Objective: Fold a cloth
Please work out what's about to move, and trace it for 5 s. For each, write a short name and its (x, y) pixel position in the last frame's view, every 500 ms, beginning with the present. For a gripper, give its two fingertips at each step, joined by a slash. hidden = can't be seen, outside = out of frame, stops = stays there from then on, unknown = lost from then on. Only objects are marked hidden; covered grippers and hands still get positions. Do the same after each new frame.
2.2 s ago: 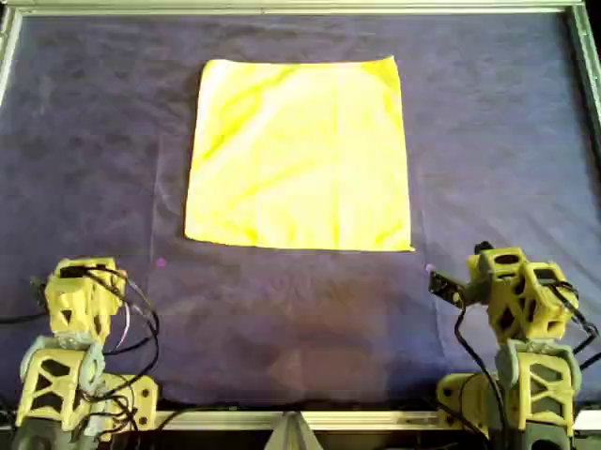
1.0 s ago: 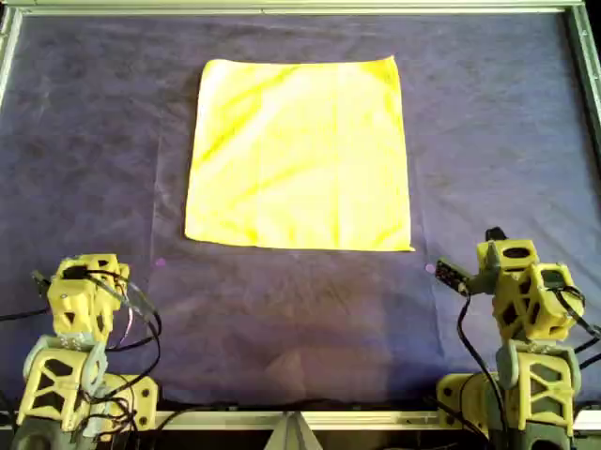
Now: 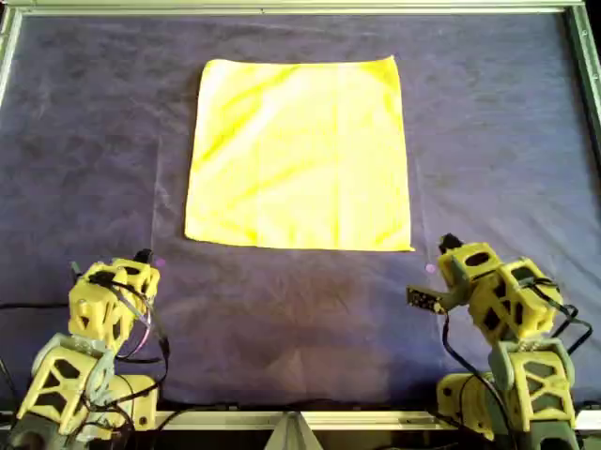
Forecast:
left gripper: (147, 250)/(151, 253) (149, 250)/(153, 254) (184, 238)/(188, 247) (195, 221)/(194, 235) (196, 222)/(195, 235) (197, 223)/(195, 235) (197, 224)/(195, 234) (197, 226)/(196, 233) (197, 228)/(196, 233) (198, 217)/(197, 221) (198, 202)/(198, 207)
right gripper: (447, 234)/(441, 246) (428, 240)/(424, 253) (415, 248)/(413, 256) (413, 248)/(412, 257) (408, 244)/(408, 254) (404, 240)/(404, 252) (399, 235)/(401, 248) (395, 227)/(399, 240) (392, 218)/(397, 233) (394, 220)/(397, 229) (396, 221)/(396, 228)

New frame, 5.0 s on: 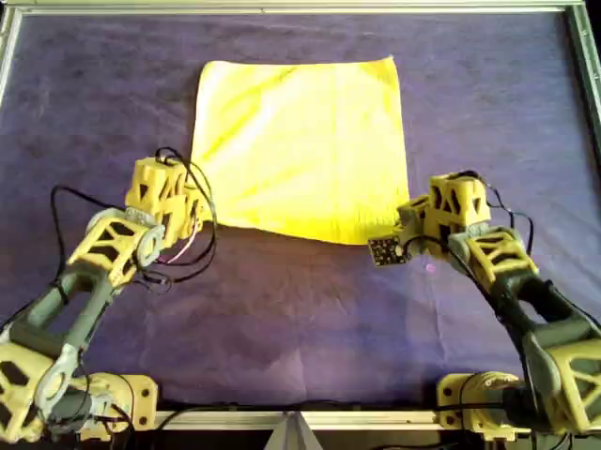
yellow cloth: (300, 152) (299, 155) (299, 144) (300, 127) (300, 118) stops
left gripper: (198, 202)/(198, 207) (197, 204)/(197, 209) (207, 170)/(207, 175) (209, 122)/(210, 126) (199, 95)/(201, 99) (203, 88)/(202, 98) (208, 80)/(201, 98) (182, 100)/(178, 115) (126, 155)/(126, 168) (117, 190)/(120, 200) (121, 218)/(126, 224)
right gripper: (396, 221)/(396, 228) (399, 207)/(398, 214) (393, 154)/(392, 160) (390, 96)/(387, 101) (393, 71)/(390, 76) (398, 65)/(394, 72) (410, 63)/(405, 75) (436, 48)/(433, 62) (503, 69)/(494, 88) (499, 126)/(489, 143) (475, 189)/(467, 203)

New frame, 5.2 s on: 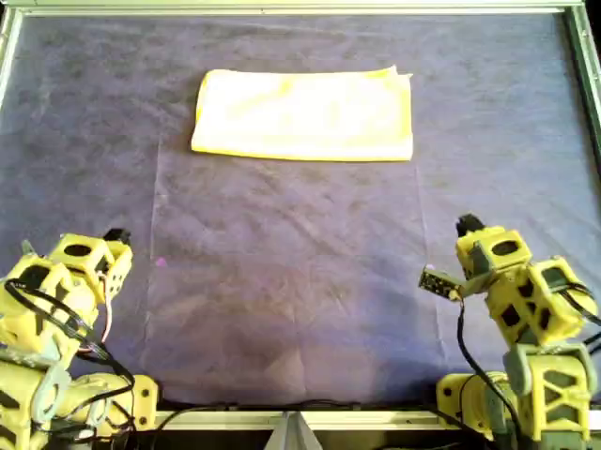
left gripper: (122, 230)/(129, 234) (141, 250)/(145, 254) (141, 235)/(145, 239) (154, 216)/(157, 224) (171, 181)/(173, 193) (190, 150)/(189, 163) (203, 136)/(199, 150) (208, 135)/(204, 145) (208, 136)/(205, 141) (208, 132)/(207, 137) (206, 146)/(204, 151)
right gripper: (466, 215)/(458, 227) (466, 236)/(459, 247) (460, 230)/(454, 242) (439, 202)/(438, 212) (423, 178)/(425, 187) (409, 157)/(412, 167) (401, 143)/(405, 155) (398, 138)/(402, 149) (397, 136)/(400, 143) (397, 134)/(399, 139) (401, 140)/(402, 144)

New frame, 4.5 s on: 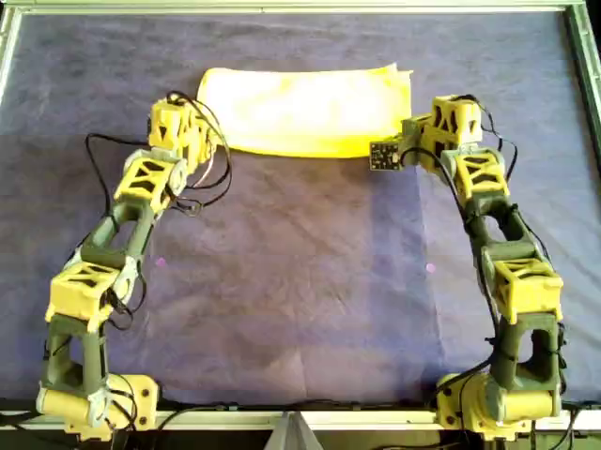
yellow cloth: (303, 112) (302, 125) (301, 137) (304, 162) (305, 189) (301, 206) (301, 209) (301, 211) (300, 212) (300, 212) (294, 210)
left gripper: (208, 132)/(207, 137) (206, 146)/(204, 151) (203, 160)/(201, 164) (202, 176)/(200, 180) (205, 206)/(203, 211) (197, 233)/(195, 239) (184, 233)/(186, 244) (172, 233)/(177, 248) stops
right gripper: (397, 134)/(399, 139) (401, 140)/(402, 144) (404, 145)/(405, 150) (406, 180)/(407, 184) (408, 210)/(409, 215) (407, 233)/(406, 239) (412, 244)/(409, 255) (418, 256)/(413, 271) (415, 267)/(413, 275) (409, 259)/(410, 267) (382, 240)/(383, 247)

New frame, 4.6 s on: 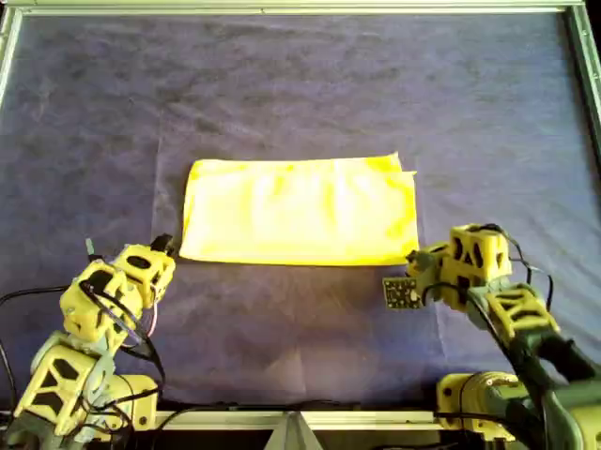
yellow cloth: (300, 212) (292, 210) (283, 207) (272, 205) (254, 205) (242, 206) stops
left gripper: (169, 235)/(173, 250) (169, 235)/(173, 250) (169, 235)/(173, 250) (169, 235)/(173, 250) (169, 235)/(173, 250) (169, 235)/(173, 250) (169, 235)/(173, 250) (155, 232)/(160, 247) (121, 225)/(128, 240) (112, 228)/(119, 240) (110, 234)/(116, 243)
right gripper: (408, 256)/(409, 264) (376, 236)/(377, 243) (344, 216)/(344, 222) (305, 202)/(304, 207) (238, 209)/(237, 215) (197, 211)/(198, 218) (207, 201)/(209, 212) (274, 183)/(278, 198) (406, 159)/(409, 174) (445, 173)/(445, 186) (461, 195)/(458, 206)

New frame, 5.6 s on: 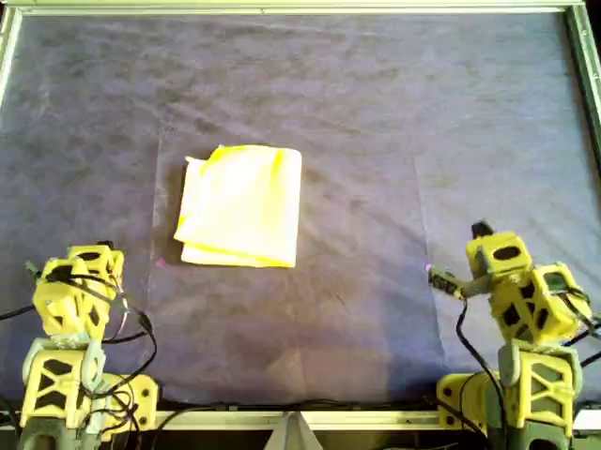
left gripper: (106, 242)/(112, 246) (131, 263)/(135, 267) (150, 288)/(152, 293) (151, 296)/(153, 301) stops
right gripper: (480, 222)/(473, 230) (459, 264)/(455, 270) (456, 270)/(453, 276) (454, 271)/(450, 276) (449, 271)/(445, 277) stops

